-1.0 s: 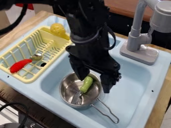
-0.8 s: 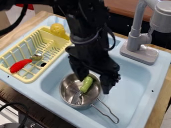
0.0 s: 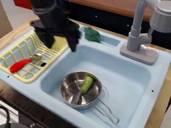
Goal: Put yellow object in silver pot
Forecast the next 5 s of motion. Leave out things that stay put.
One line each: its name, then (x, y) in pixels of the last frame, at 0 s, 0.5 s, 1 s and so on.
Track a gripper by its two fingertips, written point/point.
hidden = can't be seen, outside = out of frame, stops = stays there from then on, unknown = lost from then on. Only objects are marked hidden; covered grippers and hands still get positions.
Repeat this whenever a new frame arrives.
yellow toy potato: (58, 30) (58, 30) (58, 30) (58, 30) (58, 30) (58, 30) (57, 26) (68, 38) (78, 57) (83, 73) (91, 84)
black robot gripper: (50, 48)/(73, 51) (40, 34)/(62, 35) (38, 28)/(60, 26) (42, 30)/(64, 27) (46, 34)/(67, 32) (50, 36)/(67, 34) (50, 33)/(67, 30) (60, 45)/(79, 44) (69, 64)/(88, 63) (75, 79)/(94, 78) (79, 86)/(100, 85)

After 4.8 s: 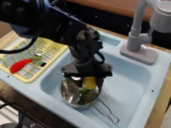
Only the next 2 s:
yellow toy potato: (90, 81) (92, 88) (92, 90) stops
black robot gripper: (80, 87)/(99, 87) (77, 84)/(101, 82) (71, 69)/(97, 68) (64, 52)/(88, 52) (60, 41)/(83, 42)

